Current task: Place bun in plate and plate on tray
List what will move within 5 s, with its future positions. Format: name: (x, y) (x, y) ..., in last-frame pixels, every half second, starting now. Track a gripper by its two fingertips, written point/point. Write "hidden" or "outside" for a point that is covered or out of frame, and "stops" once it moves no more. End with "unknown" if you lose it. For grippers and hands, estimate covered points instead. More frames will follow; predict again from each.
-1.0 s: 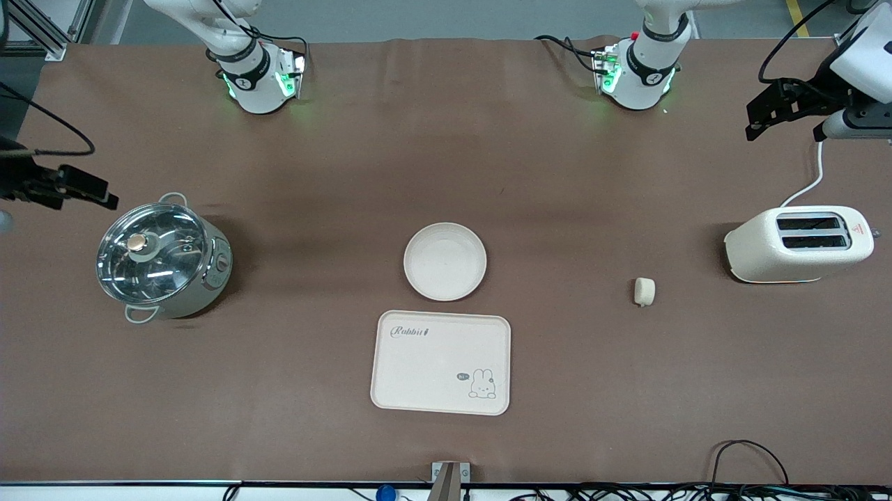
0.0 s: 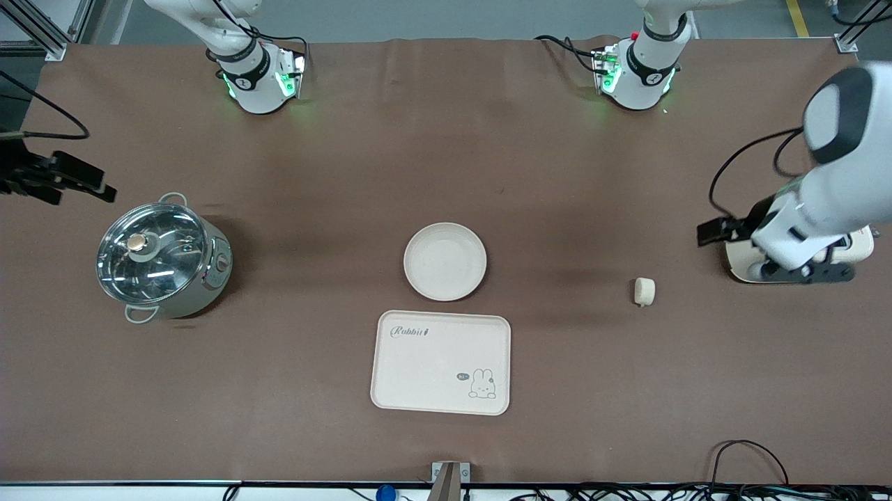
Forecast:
small white bun: (644, 291) (644, 291) (644, 291) (637, 290) (573, 282) (491, 266) hidden (453, 260) (455, 289) (457, 324) (452, 357)
round cream plate: (445, 262) (445, 262) (445, 262) (445, 262) (445, 262) (445, 262) (445, 262) (445, 262) (446, 289) (448, 322) (444, 354)
robot's left gripper: (699, 244)/(748, 244) (653, 286)/(691, 281) (632, 296)/(665, 291) (636, 294)/(649, 291) (570, 290)/(580, 285) (481, 268)/(493, 262) (441, 268)/(458, 259) (477, 297)/(512, 276) (668, 306)/(712, 284) (746, 245)/(805, 231) (787, 182)/(851, 174)
robot's right gripper: (67, 202)/(117, 200) (200, 267)/(241, 263) (292, 289)/(329, 285) (348, 270)/(383, 265) (382, 260)/(415, 255) (389, 263)/(421, 259) (399, 265)/(412, 263) (408, 265)/(410, 265) (406, 279)/(408, 279) (412, 310)/(414, 310) (408, 346)/(409, 346)

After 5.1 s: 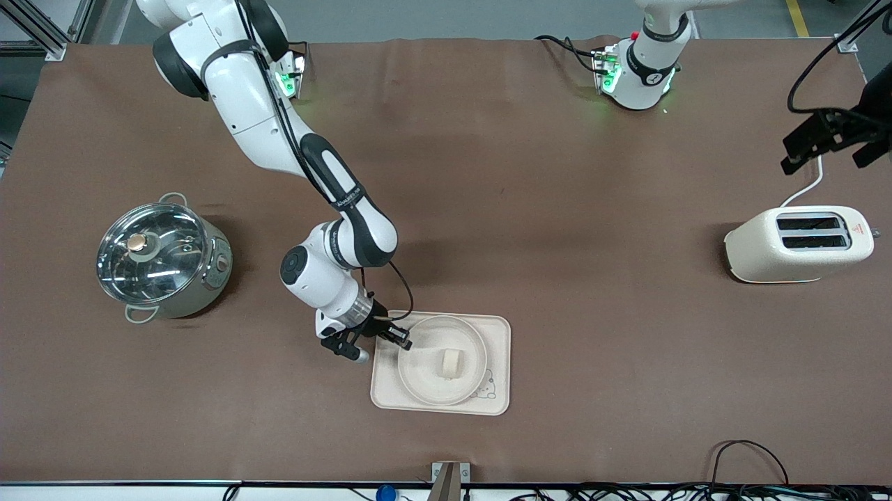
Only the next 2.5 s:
robot's left gripper: (787, 169)/(853, 162) (782, 150)/(848, 148) (773, 148)/(840, 147) (775, 147)/(843, 148) stops
robot's right gripper: (407, 347)/(409, 347) (398, 348)/(417, 355) (364, 341)/(391, 352) (254, 320)/(289, 325) (141, 250)/(185, 252) (29, 166)/(86, 172)

